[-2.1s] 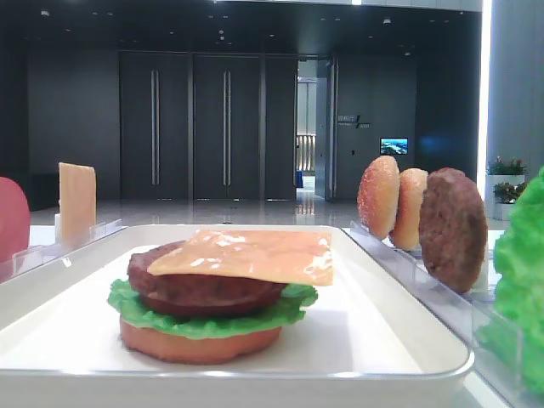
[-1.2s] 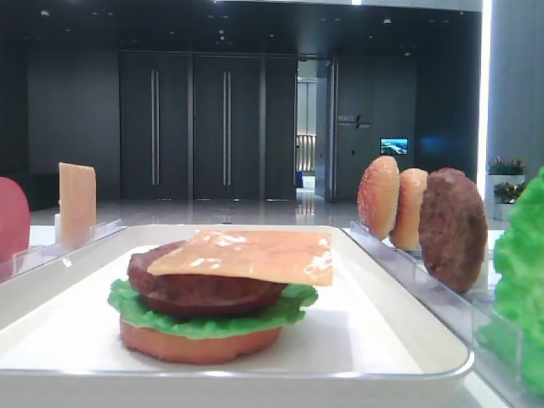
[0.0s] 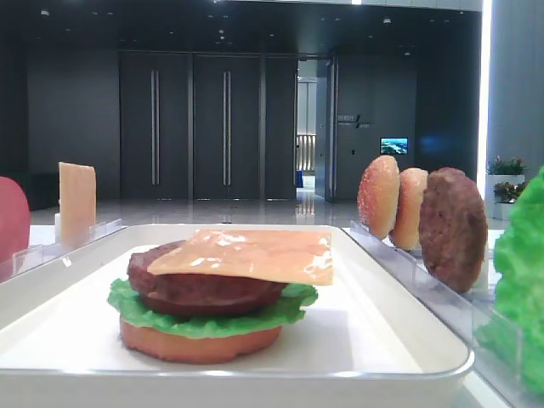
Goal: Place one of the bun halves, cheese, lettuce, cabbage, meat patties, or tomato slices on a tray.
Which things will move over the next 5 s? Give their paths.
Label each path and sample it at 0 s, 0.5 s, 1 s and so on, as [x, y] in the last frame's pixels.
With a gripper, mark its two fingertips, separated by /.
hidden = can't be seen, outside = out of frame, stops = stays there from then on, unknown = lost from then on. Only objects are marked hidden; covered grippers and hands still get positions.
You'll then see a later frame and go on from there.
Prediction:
robot's right gripper: outside outside outside outside outside [529, 70]/outside [483, 68]/[522, 73] [396, 61]/[433, 68] [372, 59]/[407, 67] [359, 108]/[394, 115] [348, 135]/[383, 142]

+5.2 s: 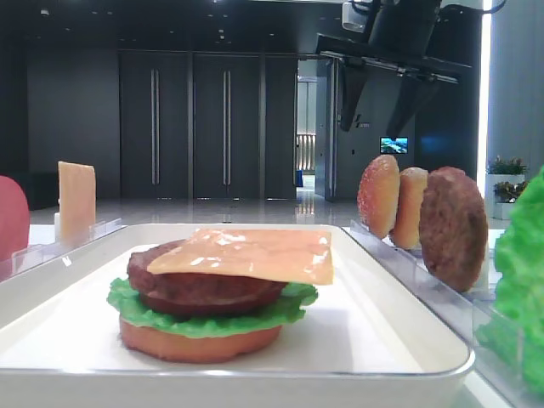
sesame top bun: [378, 196] [378, 196] [378, 196] [378, 196] [378, 196] [377, 196] [377, 196] [377, 196] [365, 167] [358, 127] [358, 101]
robot's right gripper: [348, 136]/[382, 142] [352, 136]/[386, 140] [353, 136]/[387, 140] [355, 164]/[390, 168] [350, 172]/[384, 177] [349, 178]/[383, 183] [362, 184]/[381, 186] [360, 185]/[378, 187] [352, 152]/[371, 155] [342, 111]/[360, 115] [331, 55]/[349, 61]

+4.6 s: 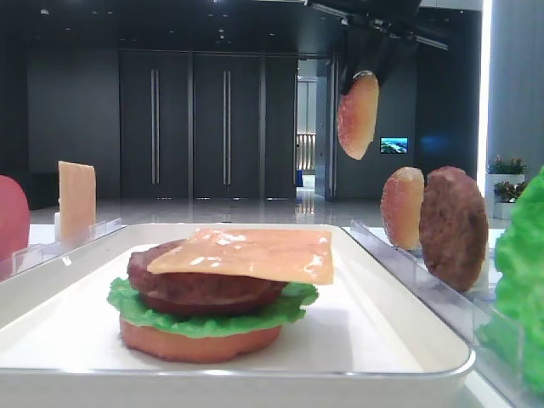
sesame top bun: [358, 116] [358, 96] [357, 76] [326, 55] [255, 35] [203, 53] [177, 120] [170, 147] [172, 156] [174, 164] [170, 170]
robot's right gripper: [343, 99]/[361, 104] [318, 42]/[336, 49] [313, 55]/[333, 60] [315, 1]/[337, 13] outside outside/[216, 6] [170, 69]/[194, 98] [158, 108]/[182, 136] [176, 123]/[199, 150] [175, 122]/[198, 149] [175, 119]/[196, 146]

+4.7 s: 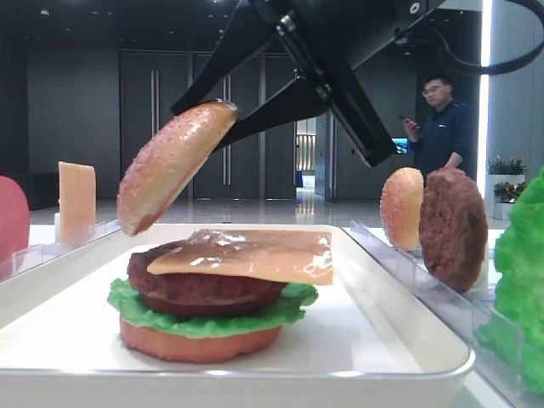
sesame top bun: [175, 167] [168, 172] [157, 173] [149, 177] [150, 179] [157, 173] [153, 177] [153, 181] [165, 185] [169, 198] [179, 199]
robot's right gripper: [175, 120]/[197, 147] [174, 118]/[196, 145] [160, 125]/[181, 153] [155, 139]/[176, 168] [155, 129]/[175, 159] [162, 125]/[182, 155] [157, 141]/[177, 172] [154, 134]/[173, 165] [167, 133]/[186, 163] [167, 154]/[185, 185] [191, 150]/[207, 180]

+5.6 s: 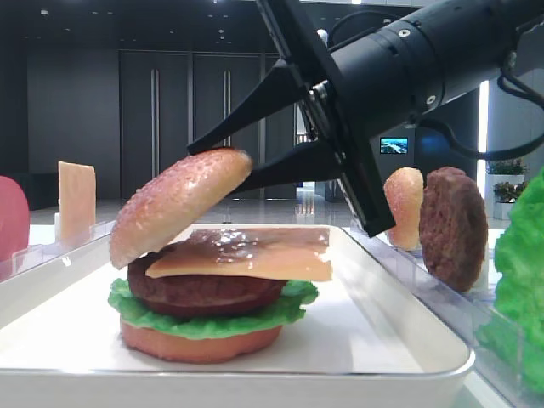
sesame top bun: [178, 206] [185, 215] [191, 225] stops
robot's right gripper: [187, 162]/[204, 193] [190, 156]/[219, 209] [227, 149]/[256, 198] [246, 103]/[277, 146] [287, 73]/[322, 107] [380, 68]/[420, 81] [533, 84]/outside outside outside outside outside

